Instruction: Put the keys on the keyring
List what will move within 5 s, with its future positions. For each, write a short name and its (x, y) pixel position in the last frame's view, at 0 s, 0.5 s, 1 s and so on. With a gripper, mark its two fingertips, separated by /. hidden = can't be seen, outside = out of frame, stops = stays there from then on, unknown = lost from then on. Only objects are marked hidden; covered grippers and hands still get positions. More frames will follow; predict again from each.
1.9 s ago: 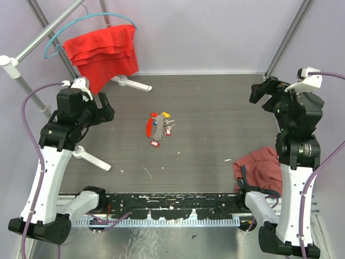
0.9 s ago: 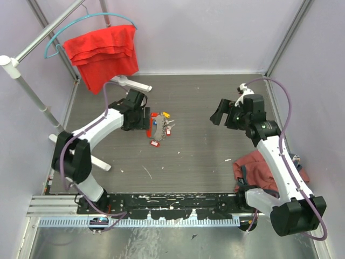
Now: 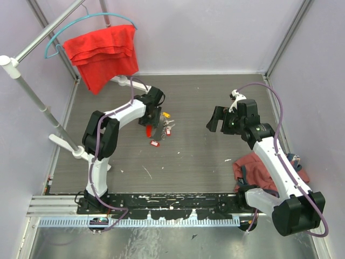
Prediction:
metal keyring holder with red handle and attached keys: (157, 127) (153, 128) stops
robot's left gripper: (145, 125)/(154, 126) (146, 126)/(150, 126) (149, 125)/(150, 125) (147, 131)/(157, 132) (146, 130)/(158, 132) (148, 130)/(158, 132) (150, 130)/(157, 131) (150, 131)/(158, 132) (137, 126)/(147, 126) (137, 126)/(147, 126) (142, 126)/(145, 126)
robot's right gripper: (208, 126)/(225, 128) (208, 126)/(225, 128) (196, 129)/(212, 129) (191, 131)/(208, 131) stops

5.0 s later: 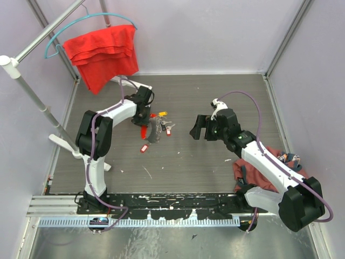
metal keyring holder with red handle and attached keys: (151, 129) (155, 133) (163, 136) (165, 138) (165, 139) (166, 133) (176, 119) (192, 100) (201, 92) (199, 94) (196, 96)
silver key with red tag: (169, 129) (170, 130) (178, 131) hidden hidden (183, 131) (183, 131) (183, 131) (183, 131) hidden hidden
robot's left gripper: (142, 126)/(145, 126) (146, 130)/(150, 130) (156, 133)/(159, 133) (159, 134)/(162, 134) (158, 136)/(161, 136) (150, 120)/(163, 121) (148, 112)/(165, 121) (174, 110)/(189, 127) (174, 109)/(185, 127) (185, 111)/(190, 124) (186, 108)/(190, 115)
robot's right gripper: (191, 133)/(207, 133) (190, 127)/(206, 127) (176, 140)/(189, 145) (168, 138)/(175, 142) (169, 138)/(171, 140) (170, 134)/(171, 135) (179, 106)/(181, 107) (199, 96)/(201, 97) (210, 88)/(212, 89) (204, 92)/(206, 92) (204, 93)/(205, 94)

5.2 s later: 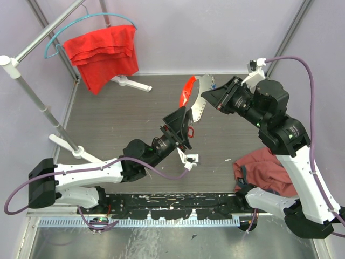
metal keyring holder with red handle and attached keys: (196, 97) (195, 98) (193, 102) (187, 112) (186, 132) (190, 144) (192, 146) (191, 146) (190, 142) (202, 118) (204, 111)
robot's left gripper: (185, 107)/(189, 113) (186, 108)/(187, 110) (187, 109)/(187, 109) (179, 116)/(179, 116) (177, 136)/(177, 136) (177, 144)/(177, 144) (179, 146)/(179, 146) (179, 144)/(179, 144) (176, 133)/(179, 142) (157, 115)/(172, 135) (138, 124)/(157, 126)
robot's right gripper: (203, 94)/(205, 95) (202, 95)/(204, 95) (199, 94)/(207, 97) (216, 100)/(232, 99) (210, 123)/(223, 106) (201, 146)/(203, 122) (194, 150)/(193, 128) (193, 147)/(192, 136) (192, 143)/(192, 139) (203, 118)/(205, 116) (206, 112)/(208, 110)

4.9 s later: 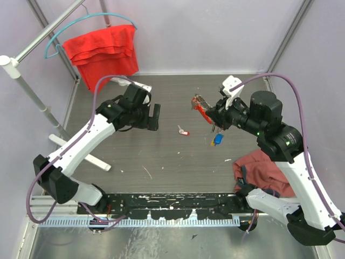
metal keyring holder with red handle and attached keys: (204, 111) (203, 113) (199, 114) (194, 107) (194, 97) (193, 94) (192, 94) (192, 94) (191, 95) (191, 97) (189, 98)
robot's left gripper: (139, 123)/(157, 126) (133, 123)/(152, 126) (145, 110)/(161, 111) (158, 85)/(166, 92) (180, 85)/(183, 91) (187, 85)/(189, 89) (188, 84)/(191, 88) (189, 84)/(191, 87) stops
robot's right gripper: (206, 112)/(208, 110) (205, 115)/(207, 113) (202, 116)/(204, 114) (196, 109)/(198, 107) (196, 96)/(198, 94) (195, 96)/(197, 94) (194, 97)/(196, 95) stops

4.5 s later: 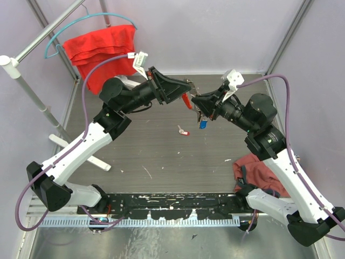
metal keyring holder with red handle and attached keys: (191, 97) (189, 98) (187, 98) (181, 107) (175, 116) (174, 121) (175, 120) (175, 120) (178, 121) (182, 123) (185, 125)
robot's left gripper: (189, 84)/(190, 85) (189, 85)/(190, 85) (189, 85)/(189, 85) (182, 95)/(182, 95) (169, 104)/(169, 104) (170, 107)/(170, 107) (172, 107)/(172, 107) (174, 107)/(174, 107) (174, 108)/(174, 108) (174, 109)/(174, 110) (170, 109)/(171, 118)
robot's right gripper: (193, 98)/(194, 96) (193, 98)/(194, 97) (191, 100)/(196, 95) (200, 103)/(210, 92) (194, 114)/(202, 98) (189, 115)/(190, 104) (186, 112)/(185, 102) (179, 114)/(178, 106) (176, 113)/(175, 108) (175, 110)/(175, 110) (184, 113)/(184, 113)

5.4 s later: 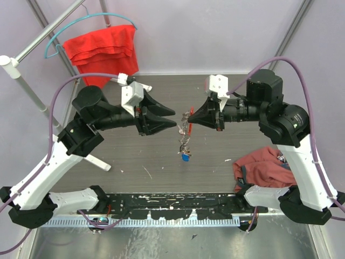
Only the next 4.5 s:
metal keyring holder with red handle and attached keys: (187, 127) (188, 129) (185, 131) (186, 131) (187, 129) (176, 126) (157, 132) (154, 132) (156, 136) (157, 135)
robot's left gripper: (176, 114)/(177, 123) (183, 119)/(184, 127) (185, 123)/(186, 128) (188, 126)/(188, 126) (187, 124)/(187, 124) (174, 121)/(174, 121) (155, 126)/(155, 126) (155, 123)/(155, 123) (156, 128)/(156, 128) (157, 131)/(157, 131)
robot's right gripper: (188, 119)/(188, 119) (190, 124)/(190, 124) (189, 125)/(189, 124) (188, 125)/(188, 125) (189, 131)/(190, 116) (199, 110)/(209, 99) (194, 120)/(204, 118) (186, 126)/(196, 125) (183, 128)/(189, 126) (178, 131)/(183, 126)

